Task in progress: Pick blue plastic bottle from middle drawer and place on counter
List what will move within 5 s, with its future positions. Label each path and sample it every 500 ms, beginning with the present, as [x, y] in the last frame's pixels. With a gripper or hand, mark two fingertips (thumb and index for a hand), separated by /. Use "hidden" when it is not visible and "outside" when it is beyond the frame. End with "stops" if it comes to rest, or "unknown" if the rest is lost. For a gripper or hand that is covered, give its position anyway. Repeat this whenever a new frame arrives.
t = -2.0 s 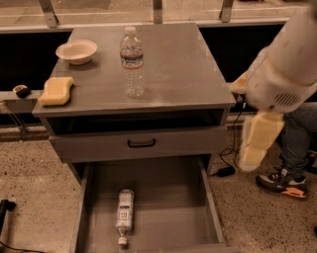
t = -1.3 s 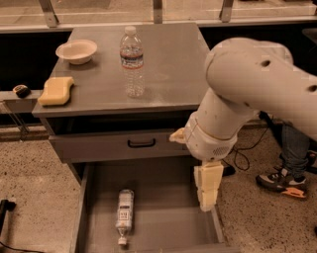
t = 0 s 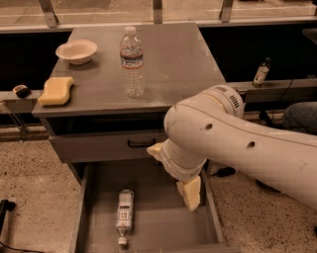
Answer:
robot gripper with yellow fingers: [147, 150]/[192, 210] [136, 161]/[183, 211] [118, 174]/[169, 210] [111, 173]/[163, 204] [107, 183]/[159, 201] [104, 196]/[157, 202] [103, 203]/[155, 206] [104, 210]/[155, 212] [104, 213]/[154, 215] [103, 216]/[151, 218] [108, 220]/[146, 223]

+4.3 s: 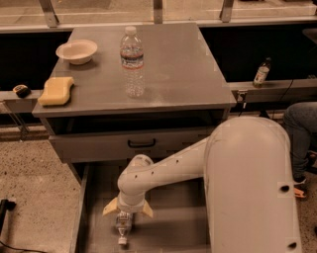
plastic bottle with blue and white label: [125, 215] [125, 215] [125, 215] [127, 216] [128, 216] [128, 211] [122, 208] [161, 200] [197, 196] [192, 192] [182, 169]
robot gripper with yellow fingers: [103, 214]/[152, 217] [105, 218]/[148, 221] [113, 223]/[141, 225] [117, 224]/[140, 226] [118, 225]/[139, 227] [115, 219]/[137, 224] [109, 214]/[132, 221] [148, 207]/[170, 215] [185, 203]/[204, 211] [180, 202]/[200, 207] [170, 183]/[193, 184]
human hand: outside outside outside outside outside [294, 114]/[288, 111] [292, 123]/[283, 119] [291, 125]/[281, 120] [291, 126]/[282, 121] [290, 125]/[281, 121] outside

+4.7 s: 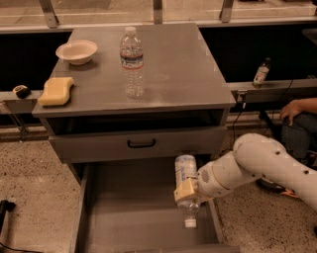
plastic bottle with blue and white label: [187, 188] [180, 159] [186, 128] [195, 105] [195, 101] [188, 86] [181, 81] [178, 81] [177, 83] [175, 82] [173, 82]
robot gripper with yellow fingers: [175, 199]/[196, 203] [167, 175]/[192, 175] [172, 145]/[201, 145] [180, 121]/[211, 124] [180, 116]/[211, 120] [173, 97]/[202, 105] [166, 91]/[194, 99] [163, 91]/[190, 98] [162, 93]/[189, 99] [157, 89]/[195, 97] [151, 85]/[201, 96]

